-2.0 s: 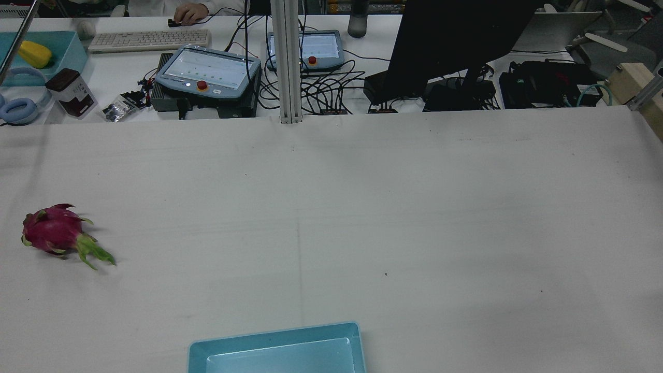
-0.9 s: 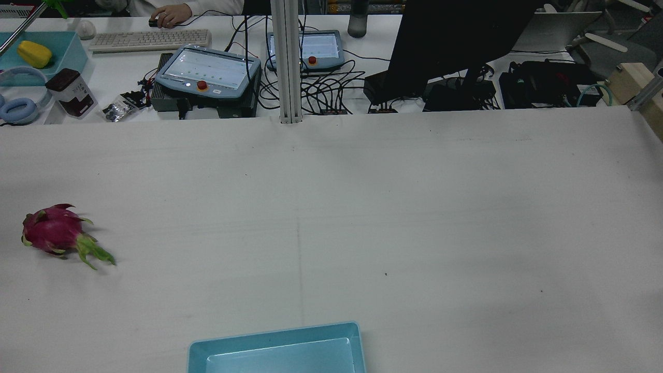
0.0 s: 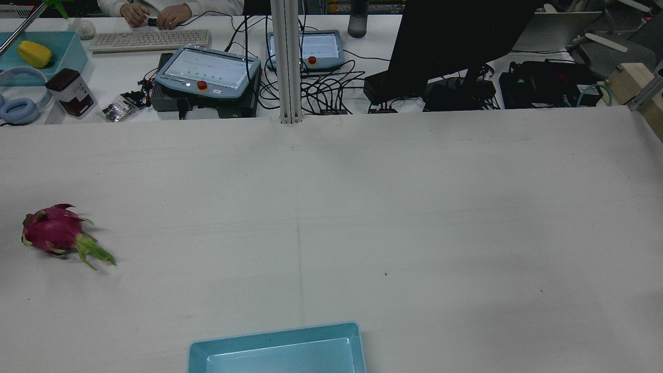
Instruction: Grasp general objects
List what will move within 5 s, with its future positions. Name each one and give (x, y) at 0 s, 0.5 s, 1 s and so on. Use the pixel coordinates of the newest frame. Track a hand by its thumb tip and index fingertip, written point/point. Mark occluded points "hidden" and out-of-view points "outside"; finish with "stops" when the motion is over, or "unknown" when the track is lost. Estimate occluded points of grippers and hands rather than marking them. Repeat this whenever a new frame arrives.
pink dragon fruit: (62, 233) (62, 233) (62, 233) (62, 233) (60, 233) (57, 232) (57, 230) (60, 226) (59, 224) (56, 224) (49, 225)
white five-fingered robot hand: outside outside (0, 231)/(24, 154) (0, 258)/(49, 181) (5, 273)/(76, 198) (17, 275)/(96, 199) (31, 271)/(112, 195) (40, 265)/(119, 191) (39, 265)/(117, 192) (39, 266)/(112, 189) (36, 266)/(90, 202)

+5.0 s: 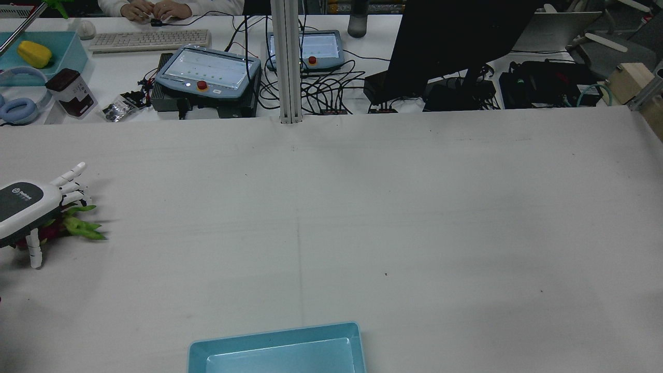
pink dragon fruit: (50, 225) (36, 226) (12, 230) (4, 232) (11, 235) (16, 233) (19, 230) (18, 230) (16, 232) (16, 233) (22, 237)
white five-fingered robot hand: (36, 266)/(91, 202) (36, 264)/(74, 205) (38, 265)/(51, 211) (16, 265)/(30, 211) (5, 261)/(13, 206) (0, 252)/(19, 187) (0, 241)/(39, 165) (0, 246)/(46, 166) (0, 258)/(51, 178) (0, 267)/(55, 187) (0, 274)/(64, 190)

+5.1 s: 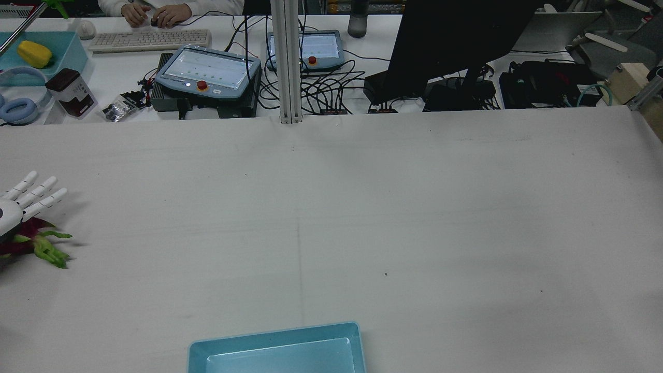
pink dragon fruit: (24, 237) (24, 237) (27, 233) (28, 226) (17, 205) (0, 166) hidden (59, 190) (104, 222) (173, 273) (240, 320)
white five-fingered robot hand: (0, 275)/(65, 191) (0, 276)/(66, 196) (0, 274)/(62, 208) (7, 275)/(44, 211) (6, 267)/(38, 201) outside outside (28, 247)/(96, 182) (65, 281)/(141, 215) (128, 336)/(209, 268) (195, 372)/(274, 317)

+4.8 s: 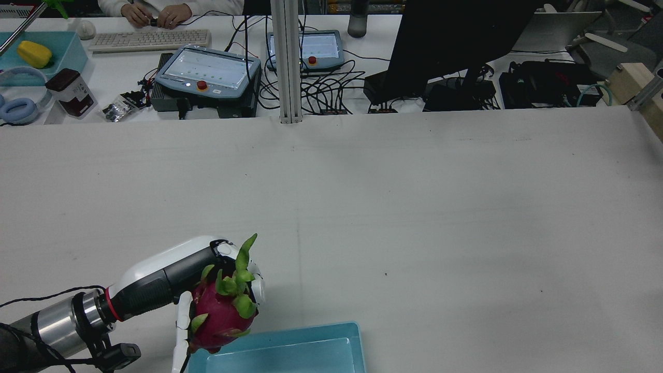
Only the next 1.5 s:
pink dragon fruit: (223, 306) (274, 349) (280, 359) (286, 369)
white five-fingered robot hand: (177, 372)/(257, 303) (230, 372)/(309, 346) (238, 372)/(324, 341) (246, 372)/(338, 336)

